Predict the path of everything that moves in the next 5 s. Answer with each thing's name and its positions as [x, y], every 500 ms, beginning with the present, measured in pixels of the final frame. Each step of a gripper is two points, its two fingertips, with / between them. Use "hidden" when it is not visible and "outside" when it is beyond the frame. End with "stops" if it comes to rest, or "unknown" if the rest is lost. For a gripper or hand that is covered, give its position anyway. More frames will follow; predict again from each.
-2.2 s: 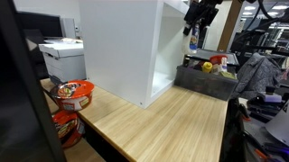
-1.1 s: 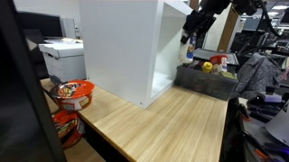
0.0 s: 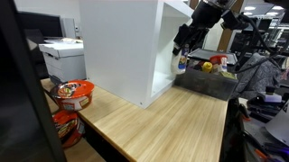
mayonnaise bottle with blue cap: [181, 53] [178, 53] [176, 52] [175, 53] [173, 55] [170, 55] [168, 56] [167, 58] [167, 60] [166, 62] [164, 62]
gripper: [186, 52]/[175, 54] [183, 53]/[172, 55] [182, 53]/[171, 55] [180, 53]/[169, 56] [177, 54]/[167, 58] [174, 55]/[164, 58] [172, 55]/[162, 58] [172, 57]/[162, 61] [172, 59]/[162, 64] [171, 61]/[161, 65] [168, 61]/[158, 65]

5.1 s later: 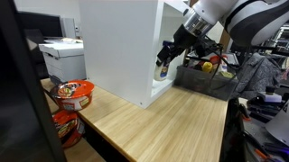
mayonnaise bottle with blue cap: [163, 62] [163, 63] [162, 64] [161, 65] [160, 66] [159, 68] [159, 69] [158, 69] [157, 71] stops
gripper: [168, 61]/[158, 65] [166, 62]/[157, 65] [167, 63]/[157, 66] [166, 65]/[157, 68] [165, 65]/[155, 69] [164, 67]/[154, 71] [163, 68]/[154, 72] [162, 68]/[152, 72] [161, 69]/[151, 74] stops

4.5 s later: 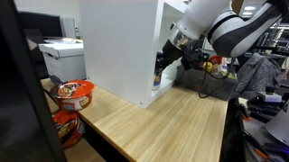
gripper: [160, 70]/[151, 75] [161, 69]/[150, 75] [160, 67]/[148, 72] [160, 66]/[148, 71] [161, 65]/[149, 70] [163, 67]/[151, 72] [165, 67]/[153, 72] [169, 68]/[157, 74] [174, 68]/[163, 73] [188, 56]/[180, 59] [203, 45]/[195, 47]

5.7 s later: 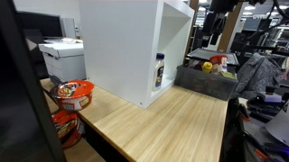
gripper: [212, 45]/[204, 47] [216, 44]/[208, 46] [216, 44]/[208, 46] [216, 45]/[207, 46] [215, 48]/[205, 49] [215, 51]/[205, 52] [216, 51]/[207, 52] [215, 49]/[208, 51] [213, 48]/[207, 50] [211, 48]/[204, 49] [206, 46]/[199, 47]

